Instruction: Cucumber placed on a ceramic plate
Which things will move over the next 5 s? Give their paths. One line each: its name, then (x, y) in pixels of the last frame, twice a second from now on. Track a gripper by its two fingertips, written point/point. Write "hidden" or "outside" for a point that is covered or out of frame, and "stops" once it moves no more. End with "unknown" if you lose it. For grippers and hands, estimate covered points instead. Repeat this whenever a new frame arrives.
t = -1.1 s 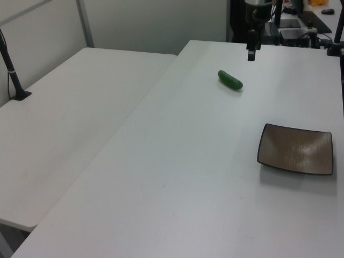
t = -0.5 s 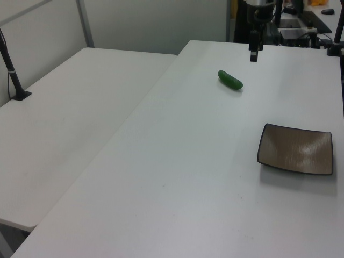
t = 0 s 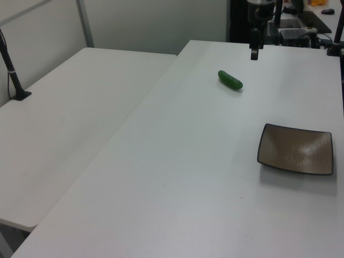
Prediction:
gripper: (260, 50)/(255, 60) (266, 42)/(260, 52) (266, 37)/(257, 46) (263, 39)/(252, 48) (259, 46)/(246, 53) (257, 50)/(243, 57) (254, 54)/(239, 61) (253, 60)/(237, 67) (242, 70)/(225, 75) (244, 73)/(227, 77) (242, 78)/(226, 82)

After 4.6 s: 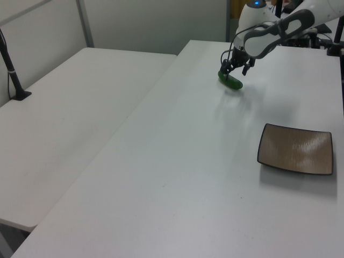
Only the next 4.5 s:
green cucumber: (230, 80) (230, 80) (231, 79) (231, 75) (232, 70) (252, 84) (279, 107) (297, 138) (298, 149) (298, 150)
gripper: (243, 75)/(227, 79) (242, 79)/(226, 84) (238, 82)/(230, 85) (235, 78)/(227, 81) (238, 70)/(231, 74) (257, 84)/(252, 90) (289, 98)/(289, 105) (301, 130)/(306, 140) (287, 114)/(292, 131) (247, 75)/(240, 88)

